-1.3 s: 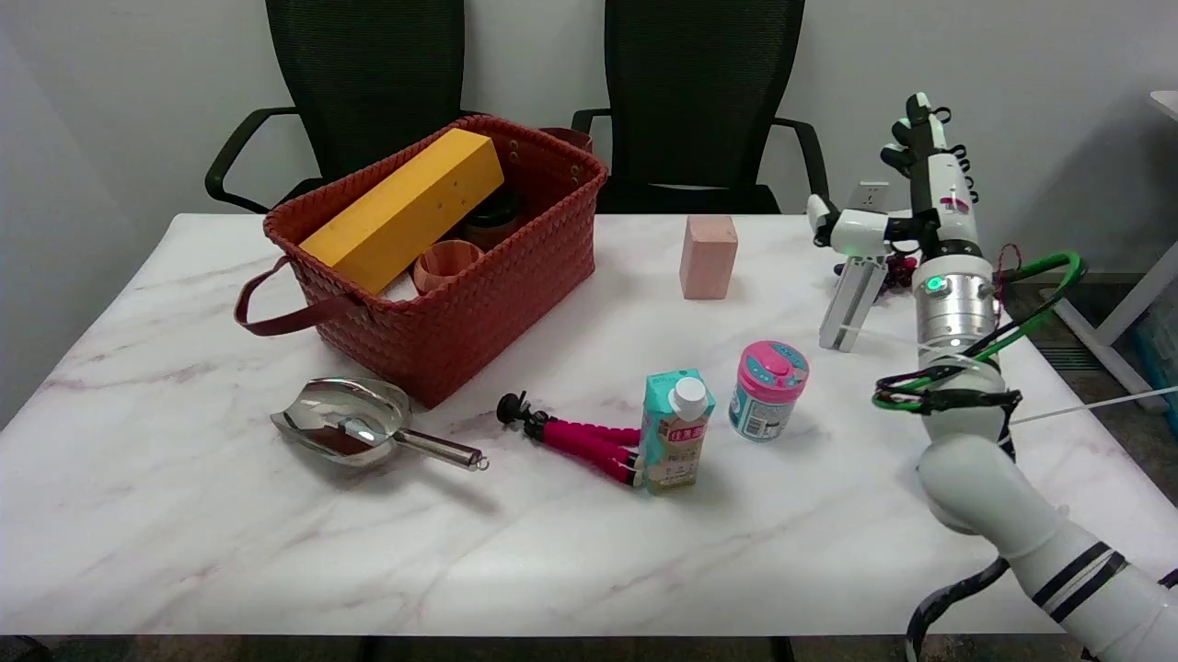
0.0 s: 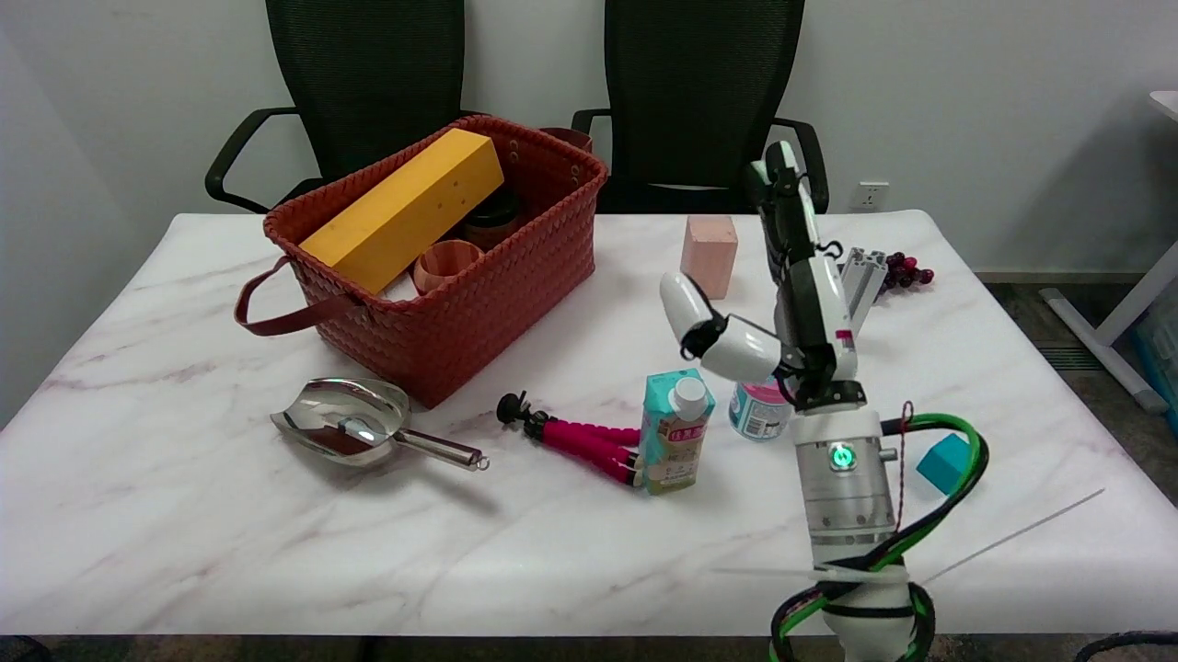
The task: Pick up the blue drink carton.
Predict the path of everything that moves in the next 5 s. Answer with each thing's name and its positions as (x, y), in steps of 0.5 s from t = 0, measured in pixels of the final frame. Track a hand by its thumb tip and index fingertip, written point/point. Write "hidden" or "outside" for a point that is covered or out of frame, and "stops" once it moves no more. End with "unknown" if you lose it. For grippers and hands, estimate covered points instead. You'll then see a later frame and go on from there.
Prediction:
white five-fingered robot hand: (670, 278)/(779, 145) (637, 335)/(746, 202) (625, 372)/(729, 246) (626, 394)/(725, 275) (628, 404)/(721, 292) (627, 411)/(715, 304) (624, 416)/(706, 313) (619, 419)/(696, 321) (623, 423)/(696, 330) (626, 423)/(694, 343) (628, 417)/(689, 369)

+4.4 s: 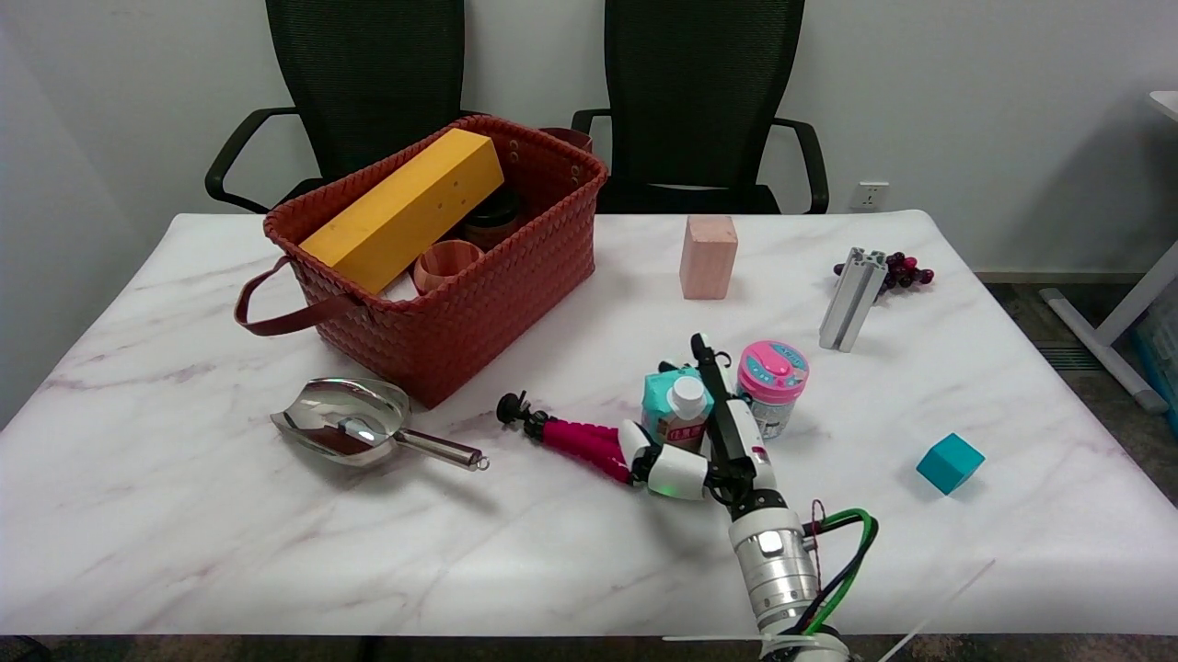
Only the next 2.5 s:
blue drink carton: (674, 430) (676, 435) (677, 440) (682, 424) (684, 402) (674, 362)
white five-fingered robot hand: (626, 425)/(696, 336) (628, 418)/(690, 362) (630, 412)/(685, 388) (635, 395)/(687, 373) (635, 371)/(685, 351) (622, 333)/(674, 313)

